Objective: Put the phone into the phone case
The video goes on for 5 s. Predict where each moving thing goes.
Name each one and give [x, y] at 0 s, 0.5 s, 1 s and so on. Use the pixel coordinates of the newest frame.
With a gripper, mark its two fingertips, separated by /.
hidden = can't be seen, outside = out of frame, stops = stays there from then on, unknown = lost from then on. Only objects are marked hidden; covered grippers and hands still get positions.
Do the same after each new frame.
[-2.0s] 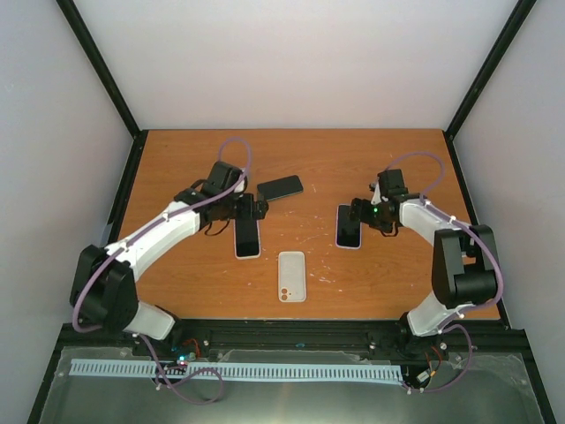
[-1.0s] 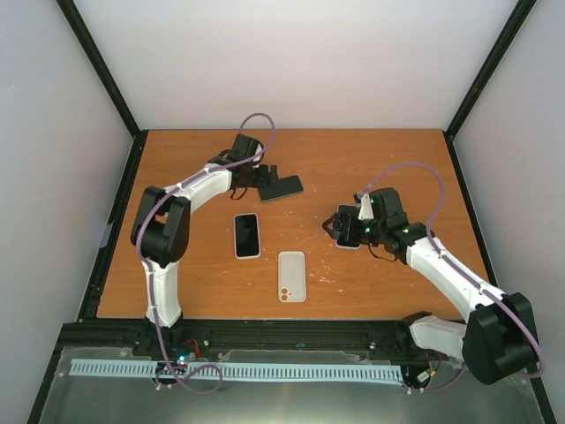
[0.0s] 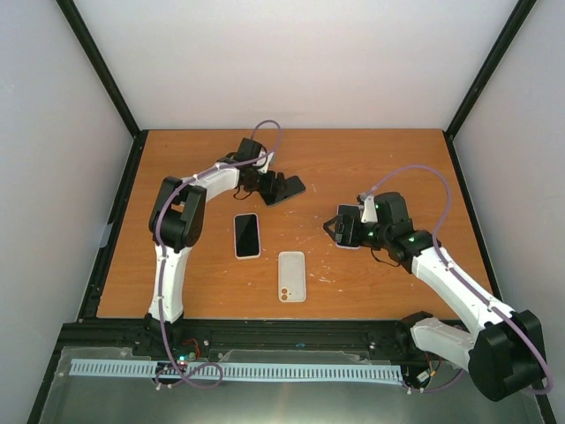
black phone: [282, 191] [287, 198] [288, 199] [291, 201] [293, 201] [293, 201] [293, 201] [287, 208] [284, 222] stops
robot's left gripper: [264, 187]/[286, 188] [270, 203]/[290, 205] [268, 193]/[293, 201] [277, 192]/[302, 202] [283, 194]/[307, 204] [280, 194]/[304, 203] [283, 196]/[307, 205] [278, 202]/[299, 208] [266, 211]/[288, 214] [257, 211]/[279, 212] [236, 212]/[261, 205]
robot's right gripper: [324, 226]/[349, 230] [325, 231]/[350, 235] [327, 236]/[351, 240] [328, 237]/[352, 242] [328, 239]/[352, 244] [330, 241]/[353, 247] [331, 245]/[354, 250] [326, 253]/[347, 258] [307, 272]/[324, 274] [300, 271]/[307, 271] [298, 254]/[316, 256]

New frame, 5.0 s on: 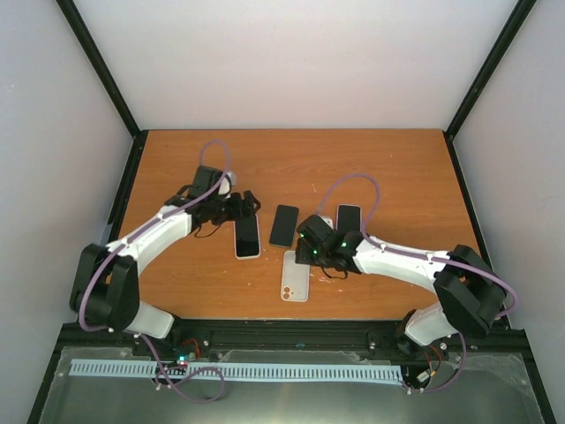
black phone: [284, 225] [284, 225] [284, 225] [284, 225] [284, 225] [287, 228] [295, 231] [293, 265] [297, 269] stops
robot's left gripper: [234, 212]/[259, 205] [209, 213]/[236, 203] [205, 219]/[232, 209] [204, 220]/[231, 210] [205, 221]/[231, 211] [209, 222]/[235, 213] [216, 228]/[240, 219] [219, 233]/[242, 224] [220, 234]/[243, 226] [222, 240]/[245, 232] [225, 245]/[246, 236]
robot's right gripper: [296, 251]/[315, 253] [275, 225]/[306, 230] [270, 225]/[297, 227] [271, 227]/[296, 228] [272, 225]/[297, 226] [275, 228]/[298, 227] [282, 229]/[306, 229] [278, 268]/[302, 267] [284, 271]/[308, 270] stops

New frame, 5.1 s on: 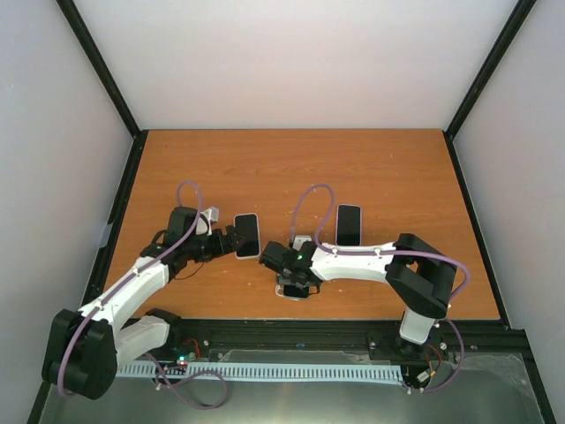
black phone: [298, 272] [311, 267] [332, 262] [343, 257] [334, 259] [307, 262] [305, 266] stops
pale pink phone case: [294, 275] [293, 268] [295, 266] [302, 268] stops
robot's left gripper: [226, 246]/[247, 237] [235, 248]/[251, 241] [256, 264]/[273, 258] [283, 273]/[300, 268] [276, 260]/[294, 251] [248, 247]/[269, 238] [242, 251]/[264, 242] [242, 252]/[263, 244] [247, 254]/[264, 247] [268, 267]/[279, 264] [280, 277]/[290, 275]
robot's right gripper: [285, 272]/[309, 273] [291, 267]/[315, 268] [325, 255]/[349, 259] [336, 250]/[360, 255] [321, 255]/[345, 259] [293, 261]/[317, 264] [291, 264]/[315, 267] [291, 266]/[318, 269] [290, 260]/[319, 262] [312, 266]/[328, 268] [314, 277]/[324, 279]

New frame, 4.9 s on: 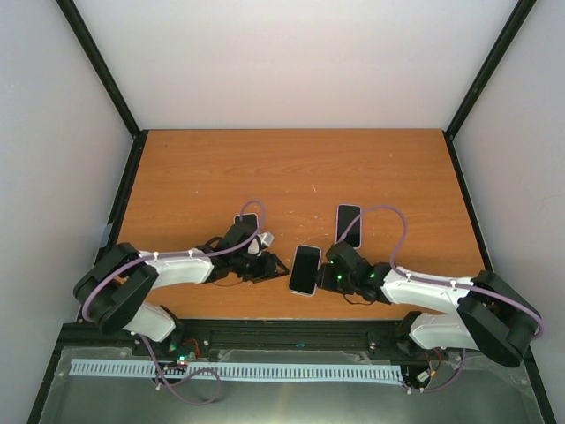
black phone: [305, 269] [305, 269] [305, 269] [305, 270] [305, 270] [299, 269] [291, 266] [287, 265] stops
pale pink phone case: [305, 269] [305, 269] [305, 269] [305, 270] [305, 270] [299, 269] [291, 266] [287, 265] stops
robot's left gripper: [279, 275]/[288, 272] [289, 282]/[292, 281] [291, 280]/[292, 279] [290, 273]/[297, 272] [286, 271]/[290, 270] [285, 274]/[290, 272] [278, 272]/[284, 271] [275, 272]/[281, 270] [271, 270]/[276, 269] [270, 271]/[277, 270] [261, 257]/[274, 251]
robot's right gripper: [314, 276]/[325, 279] [310, 279]/[316, 281] [312, 279]/[316, 280] [314, 275]/[323, 278] [305, 271]/[318, 276] [299, 266]/[311, 273] [292, 261]/[302, 268] [290, 260]/[298, 267] [282, 263]/[289, 269] [288, 270]/[290, 271] [289, 268]/[290, 269]

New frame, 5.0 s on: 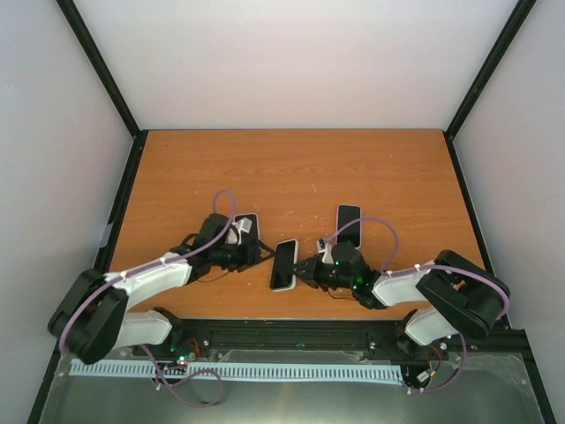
black phone: [283, 265] [281, 241] [283, 231] [284, 230] [283, 232] [284, 232] [284, 236] [275, 241] [277, 237] [277, 230] [277, 229]
pale pink phone case: [283, 265] [281, 241] [283, 231] [284, 230] [283, 232] [284, 232] [284, 236] [275, 241] [277, 237] [277, 230] [277, 229]
robot's left gripper: [262, 260]/[274, 254] [262, 250]/[270, 244] [267, 252]/[267, 250] [267, 251]/[267, 249] [265, 248]/[266, 246] [267, 247]/[267, 246] [265, 246]/[268, 244] [270, 240]/[271, 239] [272, 236]/[273, 235] [271, 227]/[272, 226] [271, 226]/[272, 225]
robot's right gripper: [288, 268]/[290, 270] [289, 247]/[290, 248] [292, 237]/[291, 238] [292, 237]/[291, 240] [291, 240]/[291, 241] [292, 240]/[291, 242] [290, 244]/[290, 246] [282, 251]/[283, 252] [283, 252]/[285, 255] [282, 258]/[283, 260] [283, 257]/[284, 258]

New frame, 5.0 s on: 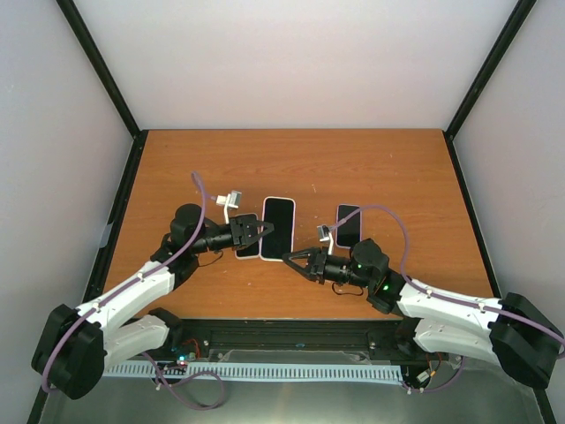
black phone: [277, 229] [278, 242] [277, 249] [285, 243] [290, 239] [290, 242] [299, 248] [301, 244] stops
pale pink phone case: [277, 229] [278, 242] [277, 249] [285, 243] [290, 239] [290, 242] [299, 248] [301, 244] stops
robot's left gripper: [271, 226]/[272, 225] [273, 240]/[273, 240] [273, 247]/[274, 247] [268, 254]/[270, 253] [268, 260]/[269, 259] [267, 262]/[269, 261] [253, 248]/[270, 241] [237, 239]/[260, 234] [234, 236]/[258, 232] [229, 231]/[254, 226] [220, 212]/[247, 206]
robot's right gripper: [283, 257]/[284, 258] [287, 242]/[293, 247] [288, 242]/[289, 243] [299, 236]/[300, 238] [302, 234]/[303, 236] [300, 238]/[301, 239] [306, 245]/[307, 246] [303, 240]/[305, 241] [305, 232]/[309, 234] [309, 221]/[326, 228] [337, 209]/[365, 216]

